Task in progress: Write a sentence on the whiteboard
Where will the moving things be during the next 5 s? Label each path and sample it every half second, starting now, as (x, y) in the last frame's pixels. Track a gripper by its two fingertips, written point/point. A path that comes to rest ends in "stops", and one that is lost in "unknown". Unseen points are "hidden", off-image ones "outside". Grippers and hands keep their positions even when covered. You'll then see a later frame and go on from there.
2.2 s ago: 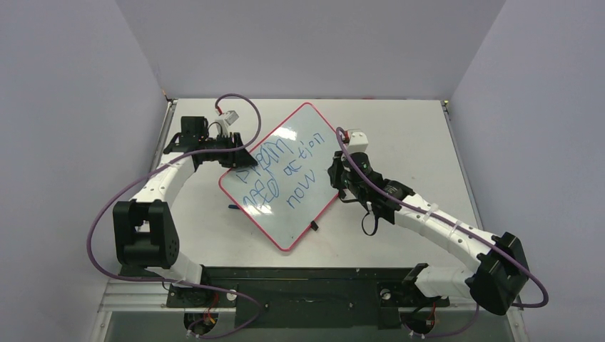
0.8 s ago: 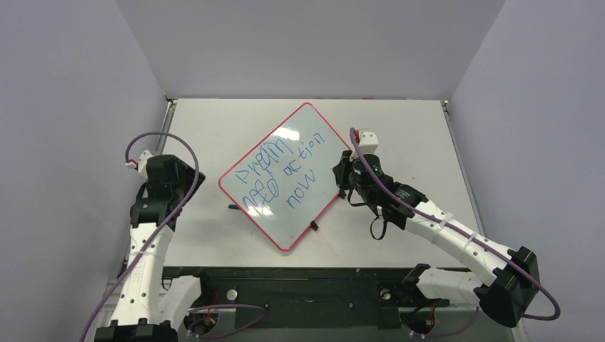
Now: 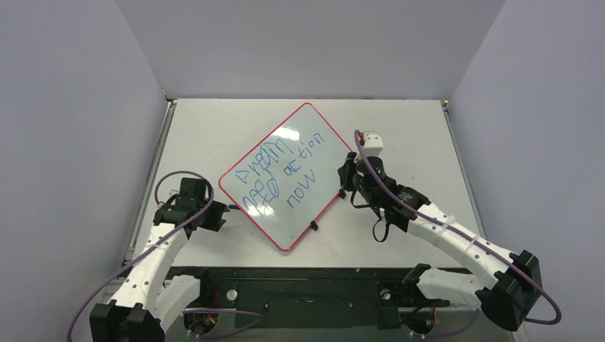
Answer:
blue marker cap: (234, 207) (235, 207) (235, 207) (235, 207) (236, 207) (237, 205) (237, 202) (237, 202) (237, 203) (229, 207) (220, 196)
robot's left gripper: (224, 220)/(226, 211) (227, 213)/(231, 205) (234, 202)/(238, 194) (225, 207)/(230, 198) (226, 214)/(231, 206) (229, 211)/(233, 204) (229, 207)/(233, 199) (228, 208)/(231, 200) (230, 202)/(231, 200) (223, 207)/(223, 205) (206, 194)/(207, 192)
robot's right gripper: (340, 170)/(343, 169) (341, 170)/(344, 170) (344, 169)/(347, 168) (344, 168)/(347, 168) (344, 168)/(347, 168) (346, 168)/(349, 168) (347, 169)/(350, 169) (347, 168)/(350, 169) (347, 168)/(350, 168) (343, 168)/(346, 168) (318, 168)/(320, 167)

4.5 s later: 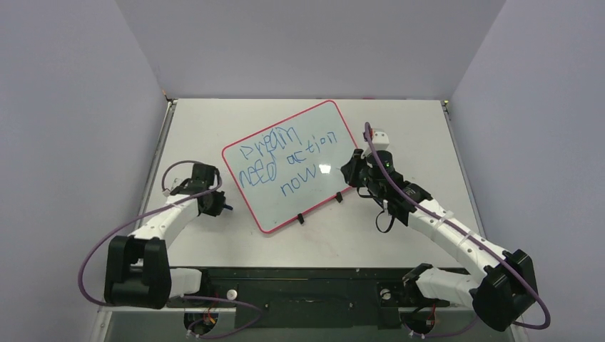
blue marker cap: (228, 207) (220, 195) (224, 180) (247, 162) (264, 152) (269, 148) stops
white marker pen: hidden hidden (306, 168) (298, 163) (296, 159) stops
robot's left gripper: (222, 207)/(222, 204) (206, 194)/(206, 192) (214, 178)/(214, 175) (246, 161)/(247, 158) (258, 150)/(258, 148) (265, 147)/(264, 144) (266, 146)/(265, 144) stops
robot's right gripper: (343, 168)/(346, 168) (316, 168)/(319, 167) (300, 165)/(302, 163) (292, 159)/(294, 158) (291, 157)/(293, 156) (290, 157)/(293, 156) (290, 156)/(293, 155) stops

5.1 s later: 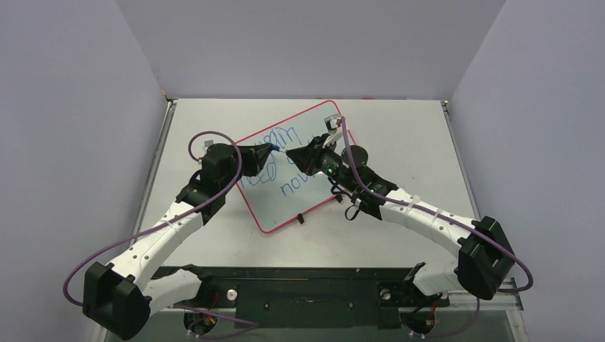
blue marker cap: (274, 147) (275, 143) (274, 136) (269, 128) (269, 125) (273, 128) (278, 130) (298, 128) (344, 131) hidden hidden
white marker pen: (292, 155) (291, 150) (289, 146) (283, 138) (283, 136) (286, 139) (288, 142) (309, 138) (354, 140) hidden hidden
robot's left gripper: (270, 147)/(270, 144) (271, 143)/(270, 140) (272, 138)/(271, 135) (266, 129)/(266, 126) (266, 124)/(266, 122) (271, 128)/(271, 125) (276, 130)/(276, 126) (288, 143)/(289, 132) (255, 144)/(256, 134) (199, 158)/(205, 146) (180, 175)/(192, 163)
robot's right gripper: (288, 151)/(291, 150) (285, 146)/(288, 145) (283, 142)/(286, 140) (276, 133)/(279, 132) (273, 131)/(276, 129) (276, 135)/(279, 132) (279, 134)/(282, 132) (285, 136)/(288, 134) (352, 132)/(355, 132) (397, 153)/(399, 155) (395, 172)/(397, 175)

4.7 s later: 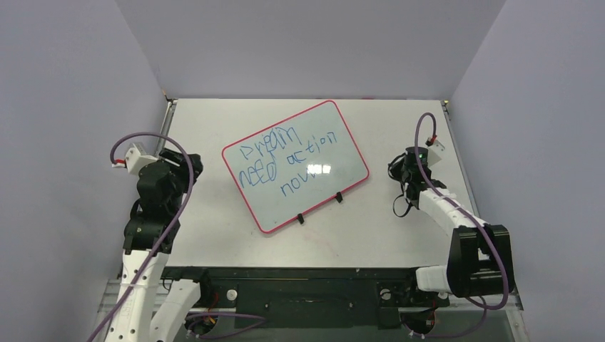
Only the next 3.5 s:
robot's left gripper: (186, 167)/(196, 155) (174, 176)/(188, 165) (164, 179)/(181, 167) (185, 187)/(200, 181) (191, 181)/(207, 177) (192, 178)/(207, 174) (198, 176)/(215, 173) (198, 175)/(216, 172)
robot's right gripper: (395, 165)/(398, 168) (393, 172)/(400, 179) (393, 162)/(409, 179) (396, 152)/(415, 168) (400, 148)/(420, 163) (399, 148)/(420, 162) (388, 147)/(410, 158) (387, 148)/(409, 158)

